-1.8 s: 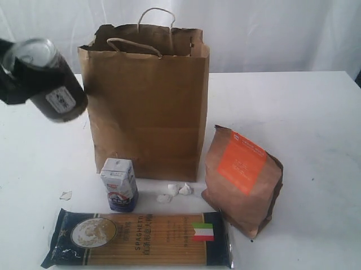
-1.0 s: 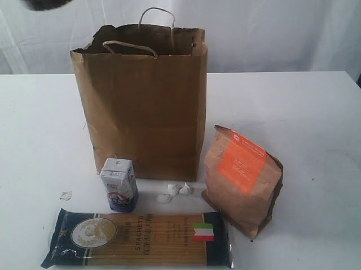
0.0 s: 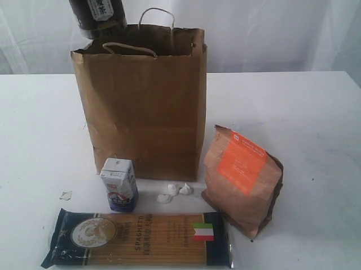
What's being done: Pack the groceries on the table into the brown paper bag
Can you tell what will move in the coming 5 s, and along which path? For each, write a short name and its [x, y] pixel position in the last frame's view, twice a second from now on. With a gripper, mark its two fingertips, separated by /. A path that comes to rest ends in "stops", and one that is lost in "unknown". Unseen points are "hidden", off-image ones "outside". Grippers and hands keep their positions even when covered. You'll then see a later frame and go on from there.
dark can with silver lid: [96, 7] [101, 22] [105, 37] [108, 51] [110, 58] [107, 68] [104, 79] [101, 86] [99, 88] stops
robot's left gripper: outside outside outside/[135, 5] [123, 13]/[137, 26] [126, 21]/[138, 35] [125, 20]/[138, 34] [124, 16]/[140, 32] outside/[141, 6] outside outside outside

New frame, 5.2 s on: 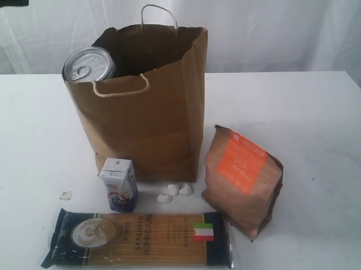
brown pouch with orange label: [243, 181] [243, 181] [243, 181] [243, 181] [243, 181] [243, 181] [242, 182] [241, 183] [238, 184] [238, 181] [243, 154]
robot's right gripper: outside outside outside outside [282, 133]/[289, 124] [245, 157]/[279, 118] [232, 176]/[263, 145] [228, 197]/[258, 171] [233, 203]/[254, 186] [236, 200]/[253, 188] [244, 169]/[262, 156]

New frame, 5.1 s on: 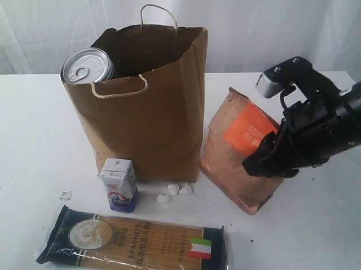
brown pouch with orange label: [244, 151] [210, 93] hidden hidden [172, 14] [162, 20] [161, 36] [162, 56] stops
robot's right gripper: [245, 167]/[263, 154] [210, 109]/[229, 105] outside outside [163, 20]/[183, 17] [162, 28]/[182, 21] [160, 23]/[183, 16] [154, 21]/[185, 16] outside outside [332, 86]/[332, 86]

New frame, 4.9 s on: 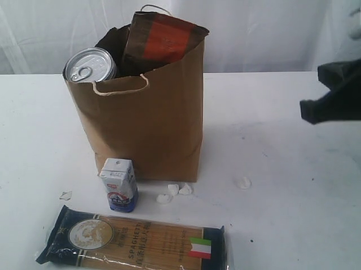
robot's left gripper: outside outside outside [55, 128]/[57, 128] [108, 129]/[111, 130] [82, 121]/[99, 123] [77, 128]/[101, 130] [89, 148]/[144, 163] [99, 141]/[151, 166] [106, 134]/[159, 143] [115, 134]/[167, 138]
robot's right gripper: [324, 75]/[324, 75] outside outside outside stops

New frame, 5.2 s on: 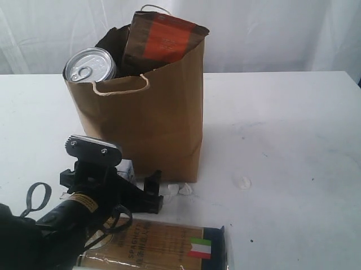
small white and blue milk carton: [120, 185] [117, 185] [114, 185] [108, 164] [108, 147] [113, 127] [119, 77] [125, 39] [134, 45] hidden hidden
robot's left gripper: [130, 127]/[182, 133] [110, 132]/[163, 135] [120, 133]/[149, 134] [107, 106]/[139, 109] [109, 103]/[141, 103] [30, 13]/outside outside outside outside outside outside

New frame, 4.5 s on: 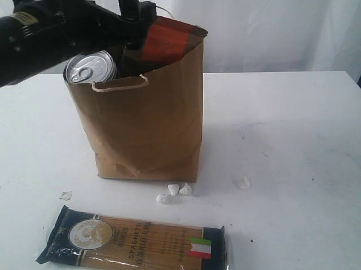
robot's right gripper: outside outside outside outside outside [358, 98]/[358, 98] [311, 141]/[311, 141] [273, 182]/[273, 182] [218, 240]/[218, 240] [156, 246]/[156, 246] [152, 237]/[152, 237]

